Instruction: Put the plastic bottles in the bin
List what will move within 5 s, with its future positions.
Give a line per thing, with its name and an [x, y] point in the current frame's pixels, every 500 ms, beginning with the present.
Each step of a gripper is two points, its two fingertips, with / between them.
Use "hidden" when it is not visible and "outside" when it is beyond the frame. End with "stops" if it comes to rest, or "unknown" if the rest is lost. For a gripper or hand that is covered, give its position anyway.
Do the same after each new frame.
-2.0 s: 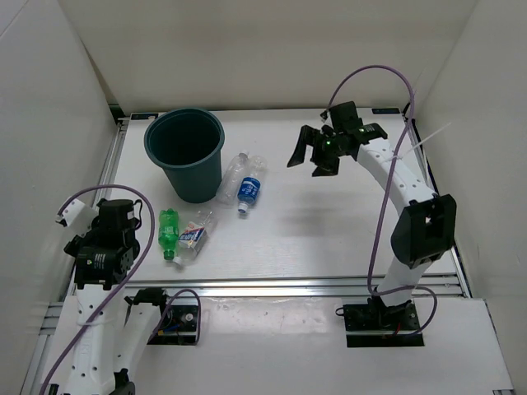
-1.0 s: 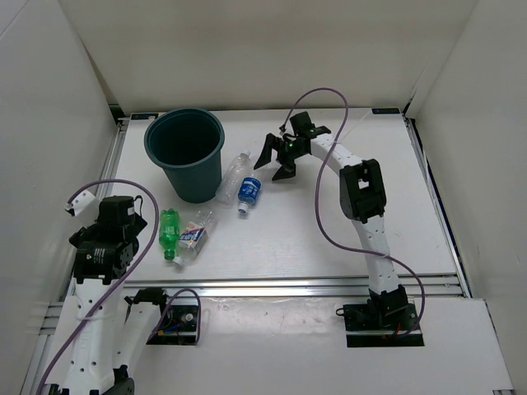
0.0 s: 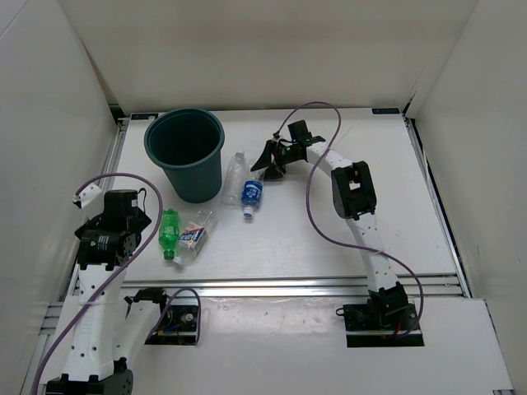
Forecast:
blue-label bottle: [254, 188] [261, 160] [229, 147] [195, 142] [190, 165] stops
clear unlabelled bottle: [234, 179] [237, 180] [237, 179] [236, 179] [236, 179] [237, 179] [236, 180] [233, 181] [250, 159] [235, 132] [168, 133]
robot's left gripper: [108, 244]/[134, 221] [109, 240]/[135, 218] [119, 241]/[146, 221] [116, 230]/[146, 213] [124, 235]/[153, 217] [134, 233]/[161, 215] [138, 234]/[164, 217] [135, 237]/[162, 219] [131, 238]/[158, 220] [131, 234]/[158, 216] [133, 223]/[163, 211]
robot's right gripper: [252, 171]/[259, 179] [264, 147]/[272, 154] [213, 84]/[223, 84] [195, 92]/[220, 85] [274, 96]/[296, 104] [253, 156]/[270, 166] [242, 157]/[255, 168] [229, 165]/[239, 174] [253, 168]/[258, 173] [230, 75]/[236, 75] [185, 117]/[204, 110]

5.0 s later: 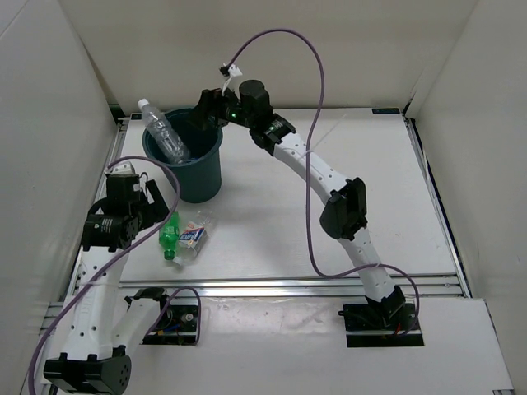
clear unlabelled bottle: [165, 133] [191, 142] [201, 148] [202, 148] [202, 148] [202, 148] [202, 148] [199, 159] stops
clear bottle with white, blue and orange label: [194, 237] [193, 237] [192, 237] [192, 239] [204, 244] [241, 195] [186, 150] [184, 139] stops
green bottle: [169, 233] [169, 233] [169, 233] [169, 233] [169, 233] [169, 233] [169, 233] [169, 233] [169, 233] [170, 233] [161, 206]
robot's left gripper: [133, 223]/[163, 211] [156, 217]/[185, 213] [181, 226]/[208, 230] [186, 229]/[212, 234] [200, 233]/[214, 236] [240, 182]/[257, 187] [153, 100]/[177, 95] [126, 146]/[157, 131] [142, 214]/[169, 201] [151, 241]/[177, 229] [162, 238]/[176, 232]
robot's right gripper: [185, 117]/[205, 110] [233, 74]/[261, 66] [246, 102]/[273, 94] [270, 102]/[296, 98] [285, 103]/[310, 100] [286, 116]/[310, 114] [286, 116]/[309, 114] [293, 131]/[317, 128] [292, 135]/[316, 131] [291, 139]/[315, 137] [292, 140]/[316, 137]

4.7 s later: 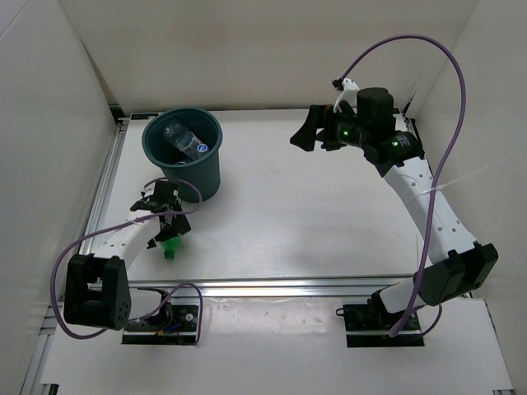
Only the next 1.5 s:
green bottle: [170, 233] [154, 184] [146, 144] [179, 140]
robot's left gripper: [156, 244]/[180, 233] [158, 231]/[173, 223] [135, 134]/[151, 122] [143, 148]/[171, 132]

